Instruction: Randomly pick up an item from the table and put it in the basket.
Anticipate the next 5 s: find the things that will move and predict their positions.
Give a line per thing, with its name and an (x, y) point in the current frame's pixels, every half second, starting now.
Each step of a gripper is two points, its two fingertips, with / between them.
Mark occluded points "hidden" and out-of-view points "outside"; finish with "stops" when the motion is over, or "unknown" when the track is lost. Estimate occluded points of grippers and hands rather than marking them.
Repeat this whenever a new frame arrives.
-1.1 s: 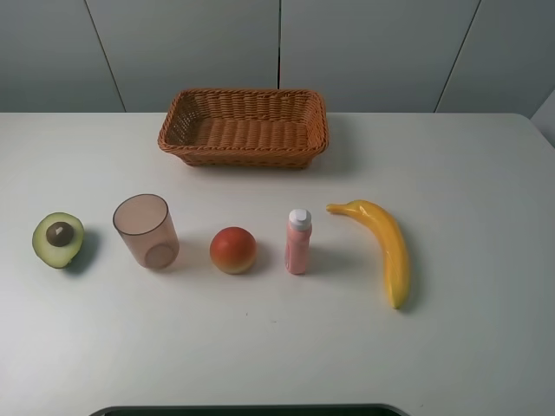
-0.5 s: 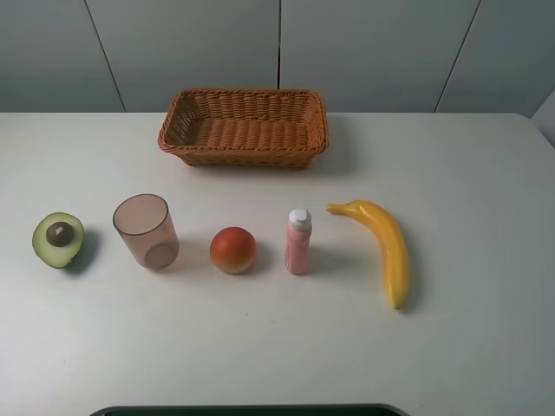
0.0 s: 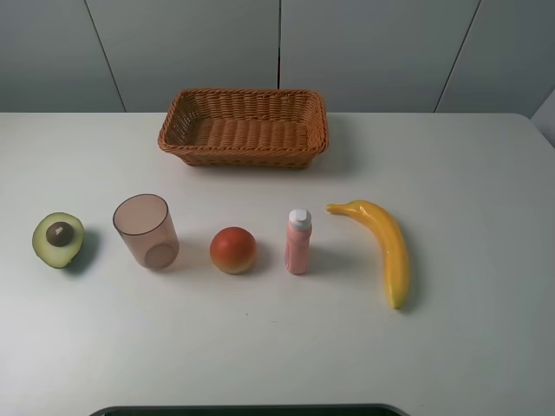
yellow banana: (387, 239) (387, 239) (387, 239) (387, 239) (387, 239) (387, 240) (388, 242) (390, 244) (395, 222) (397, 79) (338, 40)
black robot gripper: outside outside outside outside outside (373, 241)/(421, 225) (377, 244)/(414, 230) (381, 246)/(407, 235) (387, 225)/(409, 214) (388, 85)/(411, 74) (333, 55)/(354, 42)

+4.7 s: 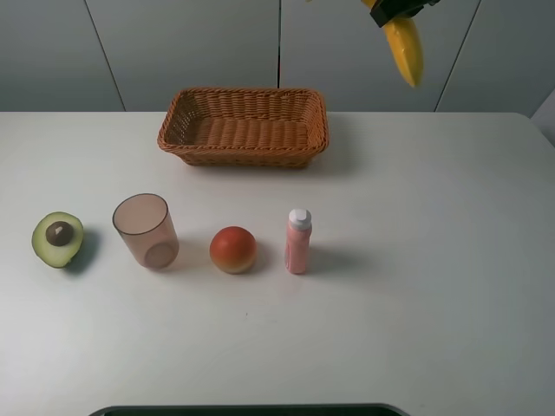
yellow banana: (389, 19) (298, 56) (263, 84) (260, 113) (258, 125) stops
black robot gripper: (380, 26)/(404, 15) (296, 77)/(315, 63) (264, 109)/(282, 93) (256, 118)/(275, 112) outside outside outside outside outside outside outside

